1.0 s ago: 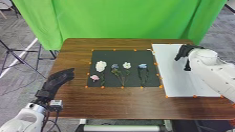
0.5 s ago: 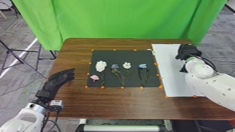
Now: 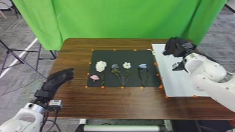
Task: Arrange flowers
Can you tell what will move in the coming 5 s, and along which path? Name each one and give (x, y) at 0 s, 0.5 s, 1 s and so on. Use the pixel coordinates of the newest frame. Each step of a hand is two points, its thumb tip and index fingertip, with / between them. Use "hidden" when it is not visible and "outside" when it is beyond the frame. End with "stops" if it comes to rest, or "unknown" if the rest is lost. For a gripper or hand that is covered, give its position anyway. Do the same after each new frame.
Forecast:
light blue round flower: (166, 54) (156, 68) (152, 72) (151, 74) (151, 74) (151, 75) (151, 73) (151, 72) stops
left black-gloved robot hand: (65, 75)/(73, 68) (65, 74)/(73, 68) (65, 74)/(73, 68) (65, 74)/(73, 68) (65, 74)/(74, 68) (65, 74)/(74, 68) (66, 74)/(74, 68) (66, 74)/(74, 68) (66, 74)/(74, 68) (62, 71)/(71, 65) (61, 69)/(72, 62)
right black-gloved robot hand: (166, 54)/(163, 54) (156, 68)/(154, 68) (153, 72)/(151, 72) (152, 75)/(150, 74) (152, 75)/(150, 74) (152, 75)/(149, 72) (151, 74)/(148, 69) (152, 69)/(151, 62) (154, 65)/(154, 55) (191, 32)/(180, 22) (195, 48)/(178, 36)

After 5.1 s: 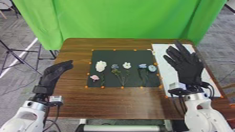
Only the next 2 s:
left black-gloved robot hand: (62, 68)/(72, 61) (61, 72)/(72, 66) (62, 71)/(73, 66) (61, 71)/(73, 70) (66, 73)/(60, 72)
right black-gloved robot hand: (194, 54)/(176, 41) (198, 62)/(176, 53) (192, 63)/(171, 53) (187, 66)/(166, 58) (173, 70)/(166, 72)

